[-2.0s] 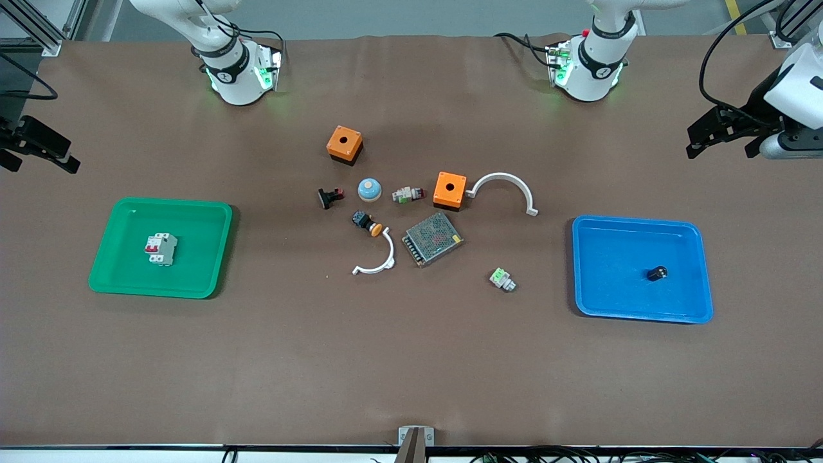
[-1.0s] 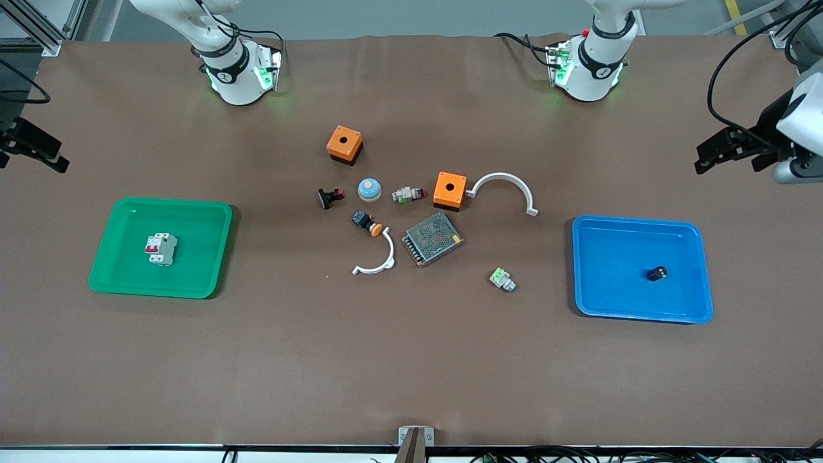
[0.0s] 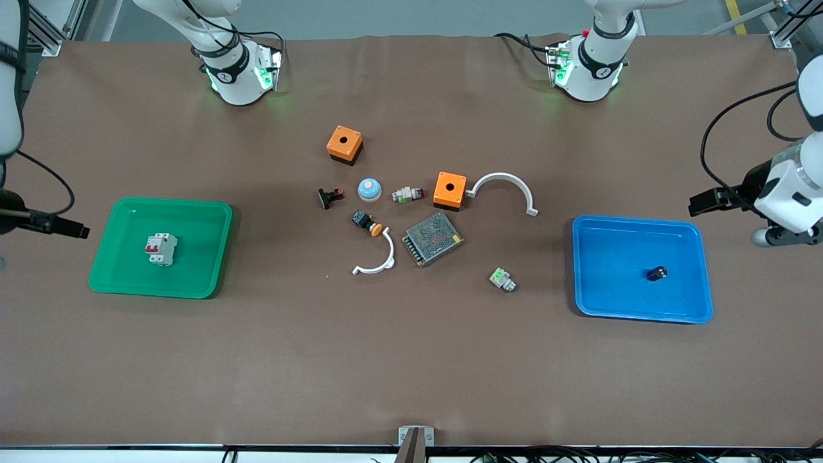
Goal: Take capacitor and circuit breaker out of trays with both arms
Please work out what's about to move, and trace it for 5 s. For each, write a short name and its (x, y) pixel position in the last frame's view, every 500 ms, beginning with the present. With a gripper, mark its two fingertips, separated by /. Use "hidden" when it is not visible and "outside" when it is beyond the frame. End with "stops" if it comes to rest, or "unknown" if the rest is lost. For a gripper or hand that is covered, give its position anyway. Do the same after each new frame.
white and red circuit breaker: (161, 248) (161, 248) (161, 248) (161, 248) (161, 248) (159, 248) (157, 247) (213, 251) (270, 256) (321, 260) (331, 261)
small black capacitor: (657, 273) (657, 273) (657, 273) (657, 273) (657, 273) (655, 273) (656, 273) (608, 264) (560, 256) (515, 247) (497, 240)
robot's left gripper: (692, 213)/(739, 208) (695, 241)/(738, 234) (688, 256)/(728, 249) (666, 272)/(700, 265) (646, 275)/(674, 270) (647, 276)/(670, 272) (651, 277)/(663, 275) (631, 286)/(643, 285) (571, 269)/(583, 267) (511, 249)/(522, 245) (493, 243)/(504, 238)
robot's right gripper: (45, 226)/(88, 235) (91, 244)/(129, 246) (119, 242)/(154, 241) (133, 246)/(167, 242) (143, 246)/(170, 242) (150, 245)/(165, 243) (148, 243)/(162, 242) (174, 241)/(189, 242) (272, 242)/(287, 244) (319, 250)/(333, 252) (328, 251)/(342, 253)

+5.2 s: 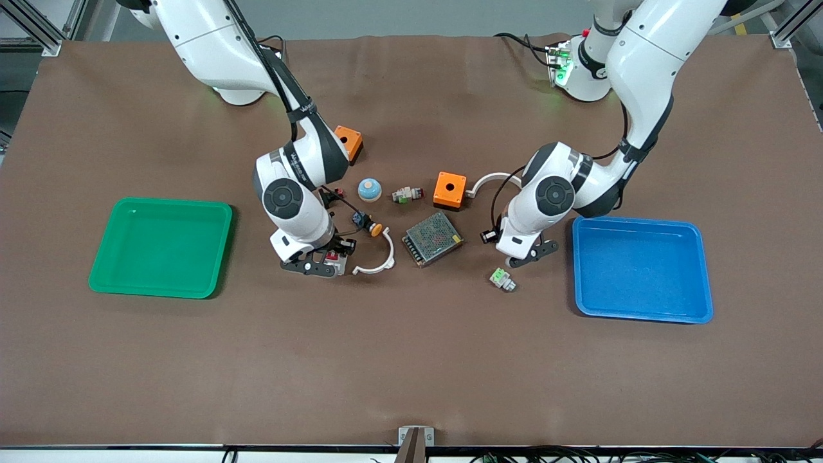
robot's left gripper: (490, 238)/(501, 234) (491, 236)/(501, 231) (489, 249)/(519, 236) (528, 274)/(564, 259) (626, 280)/(670, 267) (705, 230)/(759, 218) (705, 209)/(756, 197) (687, 183)/(741, 178) (684, 168)/(736, 162) (687, 167)/(740, 163) (693, 166)/(747, 163)
robot's right gripper: (331, 251)/(345, 253) (333, 252)/(348, 254) (288, 242)/(324, 248) (179, 219)/(219, 221) (104, 196)/(146, 196) (44, 186)/(89, 185) outside/(39, 186) outside/(36, 189) outside/(41, 191) outside/(46, 191) outside/(52, 193)

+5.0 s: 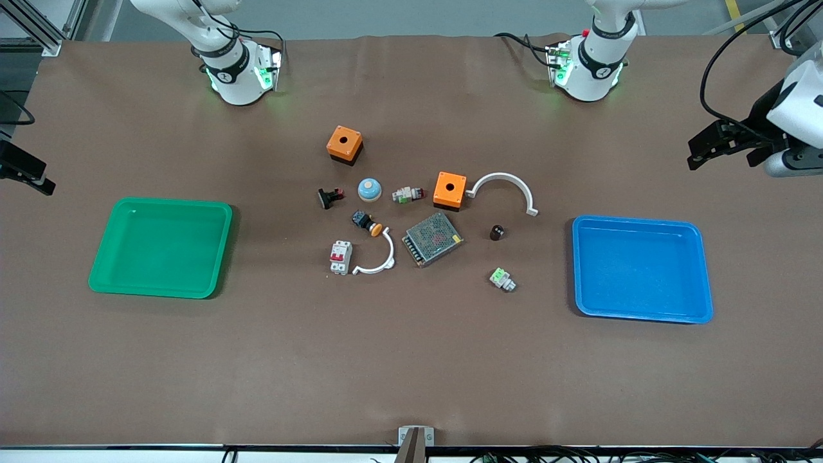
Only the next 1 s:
robot's right gripper: outside/(53, 192) (29, 187)/(78, 194) (20, 186)/(71, 193)

